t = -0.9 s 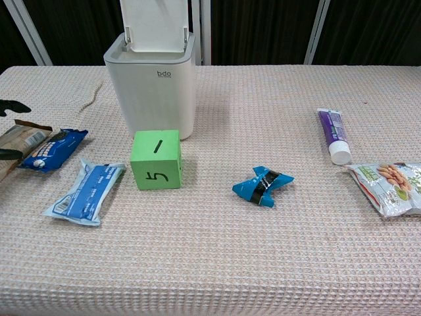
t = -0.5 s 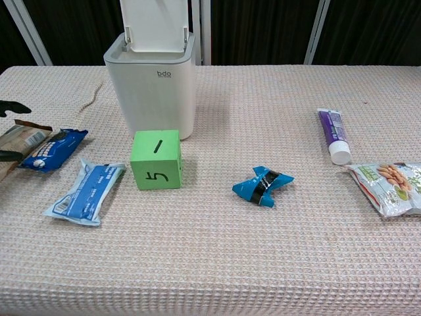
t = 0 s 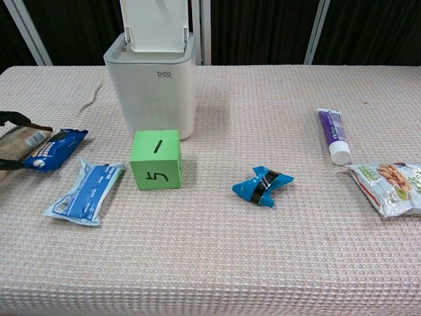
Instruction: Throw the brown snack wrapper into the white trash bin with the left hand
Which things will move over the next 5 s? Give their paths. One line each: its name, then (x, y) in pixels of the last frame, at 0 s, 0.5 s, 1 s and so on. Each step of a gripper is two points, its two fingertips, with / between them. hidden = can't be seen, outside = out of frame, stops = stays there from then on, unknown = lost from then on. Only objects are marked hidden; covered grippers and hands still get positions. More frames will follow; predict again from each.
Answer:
brown snack wrapper: (14, 147) (6, 157) (2, 156) (2, 145) hidden (39, 12) (106, 6) (158, 7) (162, 14) (148, 47) (140, 66)
left gripper: (30, 122)/(23, 165) (19, 140)/(15, 160) (8, 145)/(8, 157) (5, 135)/(8, 146) outside outside outside outside outside outside outside

